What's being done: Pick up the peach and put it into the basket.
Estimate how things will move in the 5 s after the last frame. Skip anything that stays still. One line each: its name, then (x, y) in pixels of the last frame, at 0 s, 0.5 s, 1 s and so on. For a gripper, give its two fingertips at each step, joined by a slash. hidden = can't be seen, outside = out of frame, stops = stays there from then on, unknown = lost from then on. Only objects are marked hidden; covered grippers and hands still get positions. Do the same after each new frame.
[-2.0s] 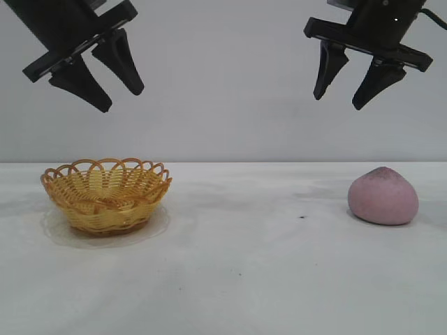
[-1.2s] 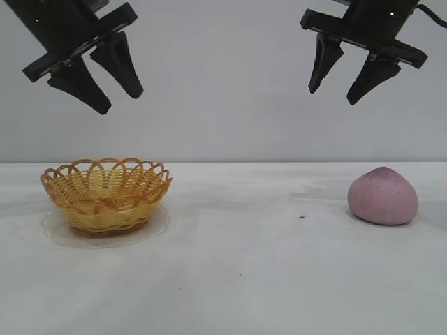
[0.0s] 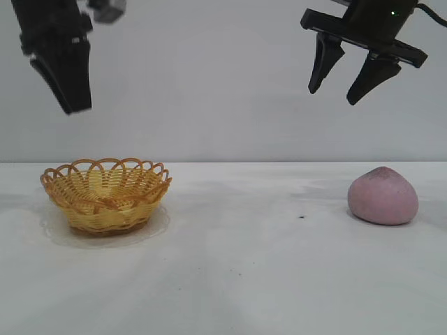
yellow wicker basket: (106, 195) (106, 195) (110, 194) (124, 180) (164, 131) (195, 125) (217, 156) (233, 182) (231, 193) stops
robot's left gripper: (94, 134)/(98, 134) (106, 159)/(110, 160) (104, 187)/(105, 187) (119, 134)/(119, 134) (131, 103)/(131, 103) (172, 139)/(172, 139) (170, 183)/(170, 183) (159, 195)/(186, 179) (130, 166)/(169, 151) (52, 110)/(80, 113) outside

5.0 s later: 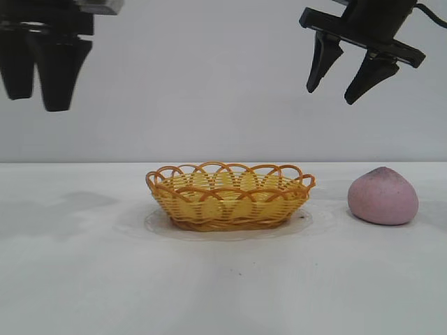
pink peach: (383, 198) (383, 198) (383, 198) (383, 198) (383, 198) (383, 198) (383, 198) (383, 198) (383, 198) (383, 197) (381, 179)
robot's right gripper: (315, 97)/(339, 106) (316, 99)/(339, 107) (316, 99)/(340, 107) (316, 99)/(340, 107) (317, 101)/(341, 109) (318, 102)/(342, 110) (321, 110)/(345, 117) (356, 123)/(381, 129) (381, 115)/(408, 122) (380, 176)/(407, 180) (397, 198)/(397, 198)

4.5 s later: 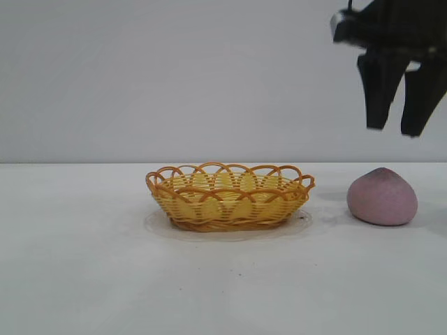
pink peach: (383, 198) (381, 180) (379, 163) (323, 162) (250, 167) (237, 184) stops
robot's right gripper: (379, 174)/(406, 178) (397, 198)/(397, 198) (357, 114)/(357, 114) (258, 111)/(258, 111) (225, 158)/(241, 160) (226, 153)/(253, 157) (304, 97)/(328, 101) (407, 98)/(433, 99) (428, 57)/outside outside outside

